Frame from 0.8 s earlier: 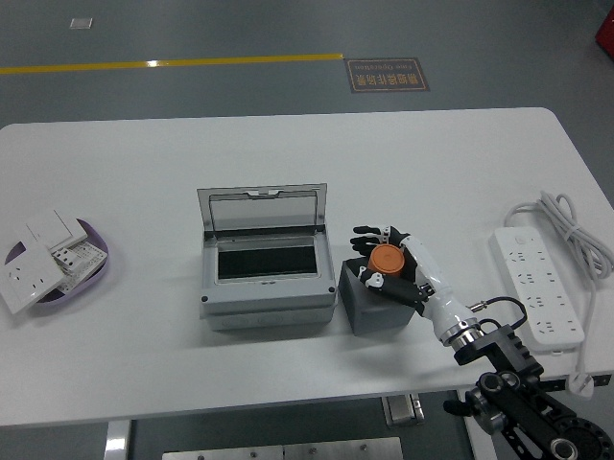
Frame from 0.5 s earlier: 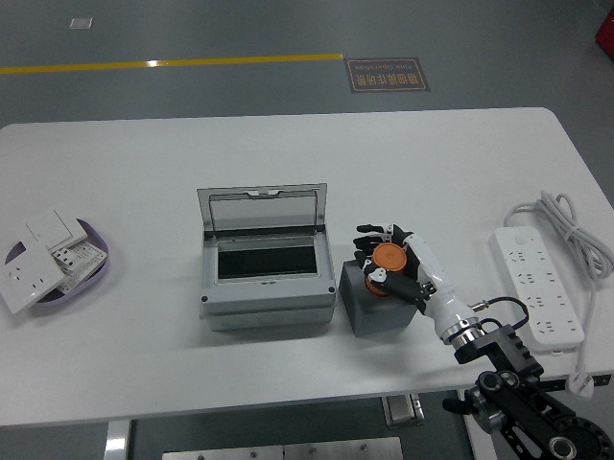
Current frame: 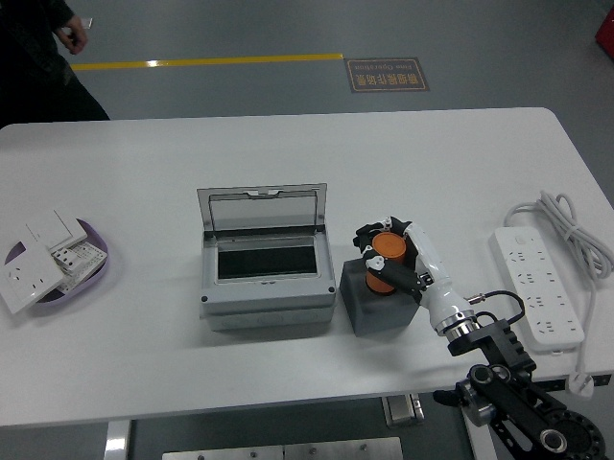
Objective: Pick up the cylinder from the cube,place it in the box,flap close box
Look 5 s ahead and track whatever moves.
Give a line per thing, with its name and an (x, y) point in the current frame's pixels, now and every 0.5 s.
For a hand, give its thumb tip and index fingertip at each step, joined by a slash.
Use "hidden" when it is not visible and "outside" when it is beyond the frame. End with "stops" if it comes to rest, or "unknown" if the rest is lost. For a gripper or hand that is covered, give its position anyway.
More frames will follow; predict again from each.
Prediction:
orange cylinder: (385, 263) (338, 238) (297, 242) (265, 249) (267, 258) hidden hidden hidden hidden hidden hidden
transparent hinged box lid: (263, 209) (263, 209) (263, 209) (263, 209) (263, 210) (263, 210) (263, 212) (263, 214) (263, 218) (267, 250) (268, 259)
white and black robot hand: (367, 253)/(357, 233) (316, 238)/(303, 216) (274, 249)/(263, 230) (242, 261)/(230, 243) (237, 273)/(224, 247) (202, 259)/(205, 227) (193, 176)/(199, 144) (244, 184)/(250, 158) (254, 214)/(258, 187) (252, 250)/(252, 222) (265, 245)/(266, 220)
human hand on the left: outside (94, 80)/(84, 96) (166, 130)/(143, 167) (226, 174)/(191, 226) (236, 185)/(202, 235) (237, 183)/(202, 236) (235, 182)/(202, 235) (233, 184)/(202, 236) (232, 185)/(202, 236) (230, 195)/(204, 249) (146, 106)/(120, 150)
human hand on the right: (70, 48)/(76, 52) (281, 128)/(291, 141) (287, 161)/(313, 189) (294, 187)/(330, 228) (301, 186)/(329, 228) (299, 185)/(329, 230) (302, 184)/(330, 230) (302, 184)/(329, 231) (304, 186)/(330, 231) (304, 193)/(333, 228) (280, 149)/(298, 167)

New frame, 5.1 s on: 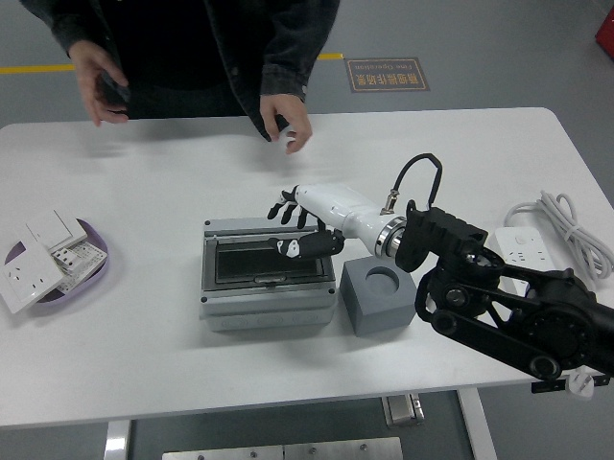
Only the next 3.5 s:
white and black robot hand: (269, 241)/(270, 218) (366, 177)/(354, 140) (444, 187)/(434, 147) (446, 196)/(435, 154) (456, 192)/(446, 151) (467, 183)/(459, 142) (473, 178)/(465, 137) (475, 177)/(467, 136)

